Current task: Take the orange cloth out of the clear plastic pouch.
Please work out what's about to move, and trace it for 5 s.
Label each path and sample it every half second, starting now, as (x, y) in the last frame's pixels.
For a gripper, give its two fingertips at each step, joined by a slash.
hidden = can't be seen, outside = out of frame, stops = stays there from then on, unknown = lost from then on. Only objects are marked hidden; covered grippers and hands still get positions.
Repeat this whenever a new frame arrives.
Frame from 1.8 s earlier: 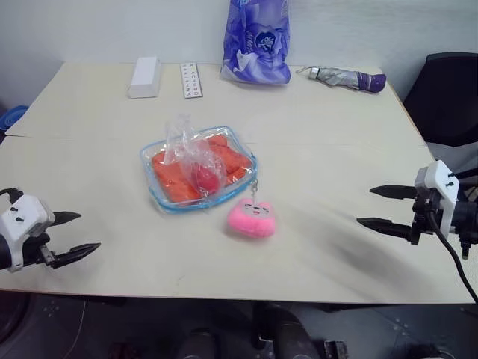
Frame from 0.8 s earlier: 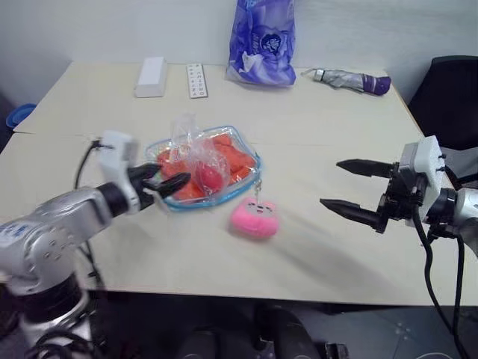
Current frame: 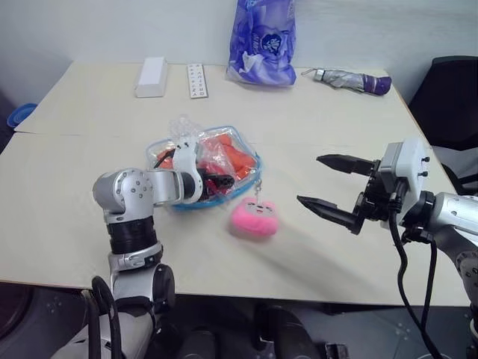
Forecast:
clear plastic bag with red ball: (203, 159) (141, 164) (59, 171) (44, 178) (43, 182) (43, 182) (45, 180) stops
clear plastic pouch with blue trim: (204, 168) (205, 167) (207, 166) (204, 167) (200, 168) (201, 168) (204, 168) (223, 165) (234, 160) stops
orange cloth: (205, 168) (206, 167) (207, 166) (205, 166) (201, 167) (201, 167) (204, 167) (223, 164) (233, 159) stops
pink plush keychain: (255, 218) (256, 218) (257, 218) (255, 218) (252, 217) (251, 217) (253, 217) (260, 221) (263, 223) (261, 223) (258, 222)
left gripper: (234, 180)/(211, 166) (171, 187)/(157, 177) (96, 195)/(83, 187) (80, 182)/(56, 174) (135, 192)/(113, 171) (191, 211)/(183, 186) (192, 206)/(189, 195) (199, 196)/(195, 189) (200, 190)/(200, 174) (226, 221)/(234, 196) (245, 233)/(253, 216)
right gripper: (297, 197)/(316, 159) (290, 201)/(307, 163) (282, 206)/(296, 167) (282, 207)/(293, 169) (285, 210)/(297, 174) (288, 213)/(304, 178) (292, 214)/(310, 179) (296, 225)/(313, 188) (300, 234)/(315, 198) (303, 237)/(318, 201) (295, 209)/(310, 174)

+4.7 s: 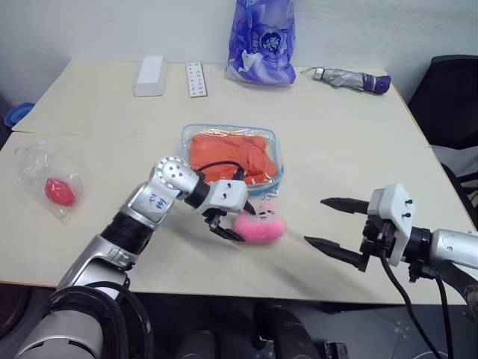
clear plastic pouch with blue trim: (231, 161) (230, 161) (228, 160) (229, 161) (240, 167) (252, 173) (254, 173) (256, 173) (258, 173) stops
orange cloth: (230, 160) (229, 160) (228, 159) (229, 160) (240, 165) (252, 171) (254, 172) (256, 172) stops
pink plush keychain: (259, 223) (257, 221) (253, 217) (242, 212) (203, 205) (164, 197) (177, 189) (184, 183) (166, 176) (160, 176) (162, 177)
left gripper: (246, 241)/(255, 214) (244, 229)/(251, 215) (241, 219)/(245, 209) (231, 213)/(233, 204) (192, 206)/(192, 198) (153, 200)/(150, 191) (176, 195)/(177, 173) (204, 193)/(213, 166) (208, 186)/(217, 159) (215, 196)/(224, 171) (222, 194)/(226, 183)
right gripper: (304, 237)/(320, 201) (290, 198)/(303, 165) (277, 189)/(284, 167) (274, 183)/(274, 176) (285, 192)/(284, 186) (296, 200)/(295, 197) (295, 213)/(303, 195) (296, 224)/(310, 196) (299, 230)/(313, 201) (300, 231)/(314, 203) (299, 235)/(314, 206)

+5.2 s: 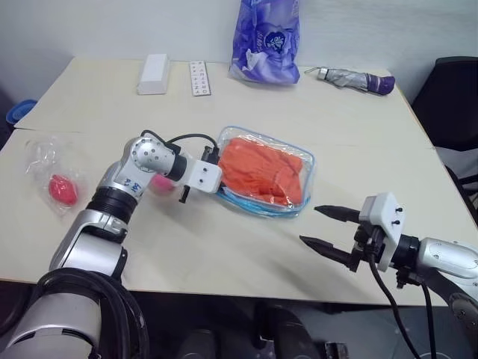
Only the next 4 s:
clear plastic pouch with blue trim: (260, 172) (273, 173) (275, 172) (270, 171) (259, 168) (253, 173) (247, 178) (249, 181) (249, 182)
orange cloth: (259, 171) (273, 171) (275, 171) (272, 171) (272, 171) (308, 176) (345, 180) (352, 177) (351, 179)
pink plush keychain: (162, 177) (184, 183) (187, 184) (192, 191) (195, 199) (186, 198) (178, 197) (177, 193) (178, 192)
left gripper: (224, 191)/(226, 185) (253, 180)/(252, 176) (258, 179)/(257, 174) (264, 179)/(263, 174) (262, 182)/(261, 177) (245, 192)/(245, 187) (228, 202)/(228, 197) (218, 207)/(216, 196) (201, 200)/(189, 168)
right gripper: (299, 236)/(314, 208) (278, 200)/(281, 191) (270, 202)/(273, 187) (268, 200)/(270, 183) (271, 199)/(272, 189) (310, 204)/(313, 195) (350, 209)/(353, 202) (363, 206)/(374, 194) (385, 215)/(413, 191)

